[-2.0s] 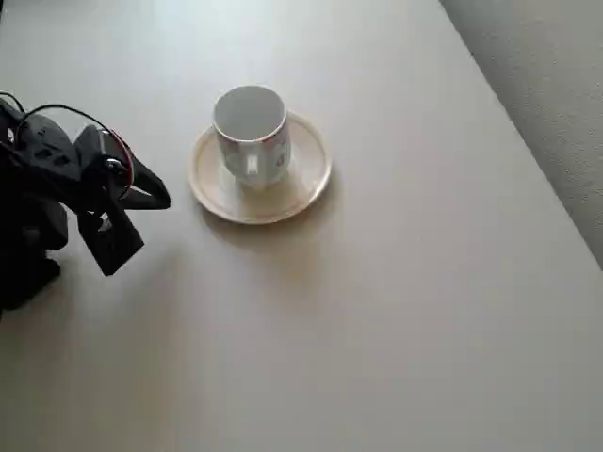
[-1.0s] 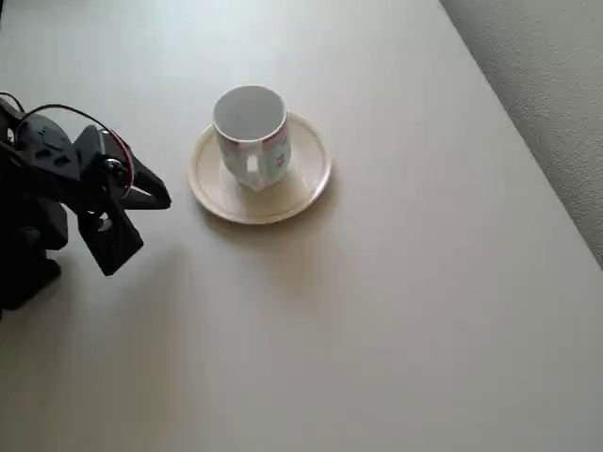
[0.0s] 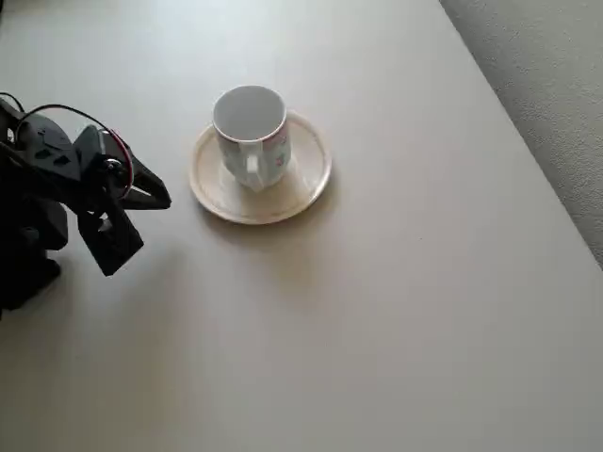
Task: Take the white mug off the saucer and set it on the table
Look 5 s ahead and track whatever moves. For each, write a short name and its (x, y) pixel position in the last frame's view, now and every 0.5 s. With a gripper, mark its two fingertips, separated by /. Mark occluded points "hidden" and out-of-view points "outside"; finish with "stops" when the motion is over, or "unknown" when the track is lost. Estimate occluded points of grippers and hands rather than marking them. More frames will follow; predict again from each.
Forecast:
white mug: (252, 137) (252, 137) (252, 137) (252, 137) (252, 137) (248, 138) (240, 140) (236, 142) (239, 118) (242, 141) (246, 199)
cream saucer: (260, 167) (260, 167) (260, 167) (260, 167) (260, 167) (257, 167) (250, 169) stops
black gripper: (171, 201)/(169, 206) (171, 201)/(169, 206) (182, 169)/(163, 196) (205, 152)/(183, 175) (229, 136)/(203, 154) (240, 132)/(215, 146) (234, 147)/(216, 157) (224, 153)/(215, 159) (219, 128)/(210, 134) (219, 149)/(211, 155) (223, 204)/(215, 210)

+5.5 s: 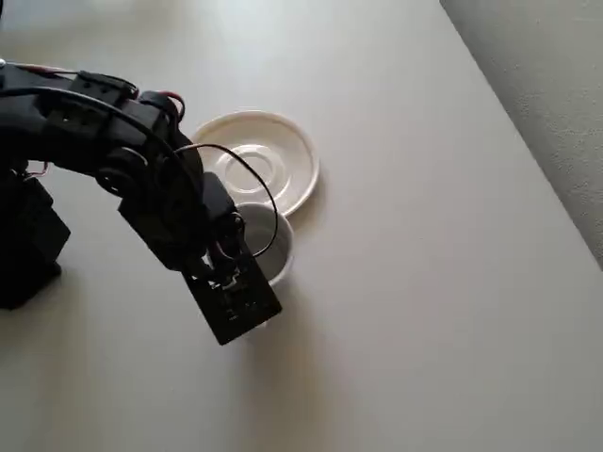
white mug: (250, 256) (244, 248) (237, 239) (249, 258) (258, 247) stops
black gripper: (227, 259)/(219, 266) (225, 251)/(213, 260) (222, 244)/(207, 254) (229, 258)/(205, 274) (202, 160)/(195, 170) (151, 128)/(150, 135) (151, 188)/(149, 195) (155, 212)/(153, 218) stops

